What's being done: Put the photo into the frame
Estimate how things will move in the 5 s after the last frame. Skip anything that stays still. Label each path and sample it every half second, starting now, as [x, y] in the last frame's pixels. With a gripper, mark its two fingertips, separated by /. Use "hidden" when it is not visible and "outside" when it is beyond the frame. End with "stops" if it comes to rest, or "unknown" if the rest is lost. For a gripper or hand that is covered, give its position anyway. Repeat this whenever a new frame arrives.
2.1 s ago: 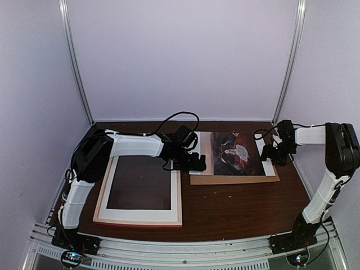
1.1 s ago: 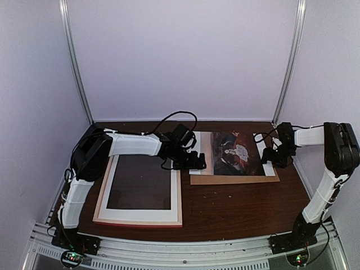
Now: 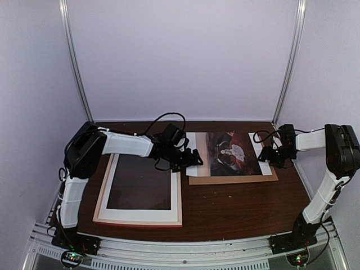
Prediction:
photo print with white border: [226, 155] [226, 155] [224, 154] [224, 154] [225, 154] [227, 152] [200, 115] [177, 95] [179, 108] [183, 138] [186, 160]
robot's left gripper: [187, 169]/[202, 164] [189, 167]/[200, 162] [191, 164]/[201, 159] [193, 165]/[200, 162] [194, 166]/[197, 165] [196, 162]/[196, 162] [180, 120]/[180, 120] [146, 99]/[146, 99] [160, 124]/[160, 124] [165, 162]/[165, 162] [166, 178]/[166, 178]
robot's right gripper: [257, 159]/[268, 164] [257, 159]/[268, 164] [257, 159]/[268, 164] [257, 159]/[268, 164] [256, 159]/[267, 164] [257, 160]/[268, 165] [259, 142]/[271, 148] [246, 130]/[258, 134] [241, 132]/[254, 138] [244, 133]/[258, 140] [229, 159]/[242, 167]

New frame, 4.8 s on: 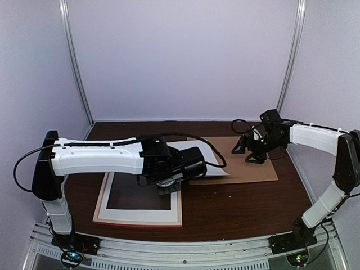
photo print with white border: [186, 159] [187, 163] [188, 167] [185, 170] [182, 171] [182, 174] [186, 176] [189, 176] [190, 174] [192, 171] [197, 164]
wooden picture frame with white mat: [141, 185] [141, 185] [141, 185] [141, 185] [141, 185] [141, 185] [141, 185] [141, 185] [141, 185] [142, 185] [149, 186]
robot's left gripper: [166, 176]/[166, 176] [166, 185]/[166, 185] [167, 193]/[167, 193] [166, 198]/[166, 199] [164, 200]/[164, 202] [162, 200]/[165, 212] [157, 197]/[163, 222] [127, 166]/[145, 180] [96, 168]/[115, 166] [106, 173]/[122, 168] [115, 176]/[131, 171]
robot's right gripper: [232, 152]/[245, 160] [219, 173]/[232, 181] [214, 176]/[223, 183] [214, 177]/[219, 182] [214, 176]/[217, 178] [215, 175]/[215, 175] [217, 174]/[217, 174] [224, 170]/[225, 170] [225, 169]/[225, 169] [225, 166]/[225, 166] [230, 158]/[230, 158]

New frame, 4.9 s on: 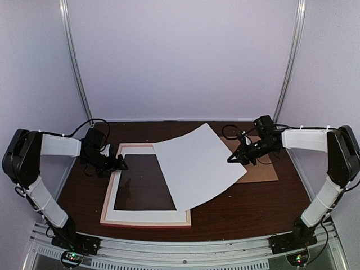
photo print with white border: [196, 165] [205, 156] [201, 152] [190, 143] [170, 155] [158, 166] [163, 168] [167, 173] [169, 176] [165, 179] [166, 179]
wooden picture frame with white mat: [148, 186] [157, 188] [162, 188] stops
brown backing board: [229, 160] [233, 159] [236, 159] stops
robot's left gripper: [113, 175]/[128, 169] [120, 182]/[136, 176] [122, 181]/[137, 173] [101, 167]/[118, 158] [90, 163]/[107, 154] [88, 164]/[106, 156] [89, 165]/[106, 157] [90, 166]/[107, 159] [90, 167]/[108, 159] stops
robot's right gripper: [229, 161]/[229, 161] [234, 149]/[234, 149] [228, 143]/[228, 143] [200, 125]/[200, 125] [163, 124]/[164, 124] [178, 149]/[178, 149] [192, 161]/[192, 161] [203, 168]/[203, 168] [196, 171]/[196, 171] [191, 177]/[193, 179] [190, 179]/[197, 183]

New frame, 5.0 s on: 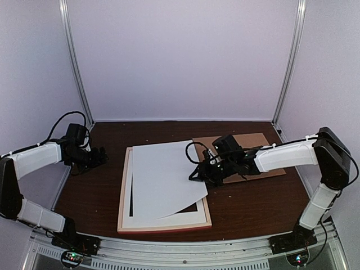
photo print with white border: [166, 179] [167, 178] [165, 179] [164, 177] [164, 178] [159, 183] [161, 185] stops
robot's left gripper: [92, 168]/[109, 160] [92, 168]/[109, 160] [95, 171]/[112, 163] [96, 171]/[113, 164] stops
robot's right gripper: [190, 178]/[197, 182] [193, 178]/[199, 181] [192, 181]/[193, 181] [190, 182]/[190, 182] [188, 180]/[188, 180] [187, 186]/[187, 186] [187, 191]/[187, 191] [188, 190]/[189, 191] [187, 192]/[189, 193] [186, 192]/[190, 195] [184, 192]/[192, 197]

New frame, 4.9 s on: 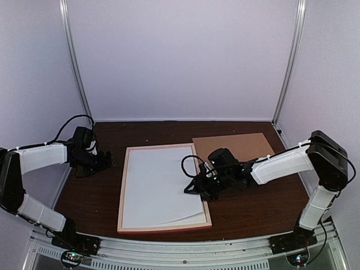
photo print with white border: [161, 187] [162, 187] [162, 187] [162, 188] [162, 188] [162, 188] [162, 188] [162, 188] [158, 187] [152, 186] [151, 186]
wooden picture frame with white mat: [163, 188] [163, 188] [163, 188] [163, 188] [163, 188] [163, 188] [163, 188] [162, 188] [158, 188] [152, 186] [151, 186]
robot's left gripper: [98, 172]/[115, 164] [98, 172]/[115, 164] [98, 172]/[116, 165] [98, 172]/[116, 165] [100, 174]/[117, 167] [110, 176]/[127, 173] [117, 176]/[129, 175] [119, 174]/[127, 174] [121, 171]/[127, 171] [113, 165]/[119, 165] [117, 152]/[134, 151]
robot's right gripper: [184, 192]/[191, 196] [184, 192]/[191, 196] [183, 192]/[195, 198] [186, 194]/[198, 199] [194, 187]/[208, 189] [221, 171]/[235, 174] [225, 178]/[239, 181] [226, 176]/[239, 179] [232, 174]/[245, 177] [257, 165]/[271, 169] [277, 159]/[290, 165]

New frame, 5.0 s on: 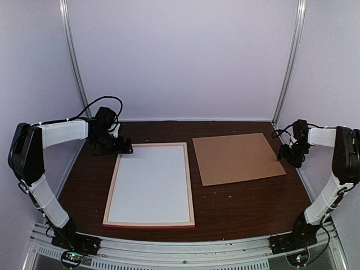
photo print with white border: [151, 186] [151, 186] [151, 186] [151, 186] [149, 186] [147, 186] [147, 186] [145, 187] [143, 187] stops
wooden picture frame with white mat: [151, 186] [151, 186] [151, 186] [151, 186] [149, 186] [147, 187] [147, 187] [145, 187] [143, 187] stops
brown backing board: [236, 159] [236, 159] [233, 159] [233, 159] [233, 159] [233, 159] [232, 159] [230, 155] [229, 150] [226, 147] [223, 143]
robot's left gripper: [115, 153]/[133, 152] [153, 152]/[171, 153] [193, 160]/[210, 164] [193, 165]/[211, 169] [191, 161]/[209, 166] [189, 163]/[208, 168] [192, 163]/[211, 165] [188, 164]/[207, 165] [187, 164]/[206, 165] [192, 163]/[211, 163] [196, 160]/[214, 160]
robot's right gripper: [277, 159]/[290, 165] [273, 160]/[283, 166] [274, 167]/[284, 174] [273, 168]/[284, 175] [272, 165]/[282, 173] [270, 161]/[280, 169] [269, 160]/[276, 167] [271, 149]/[276, 155] [272, 139]/[276, 145] [271, 130]/[273, 136] [263, 126]/[265, 132]

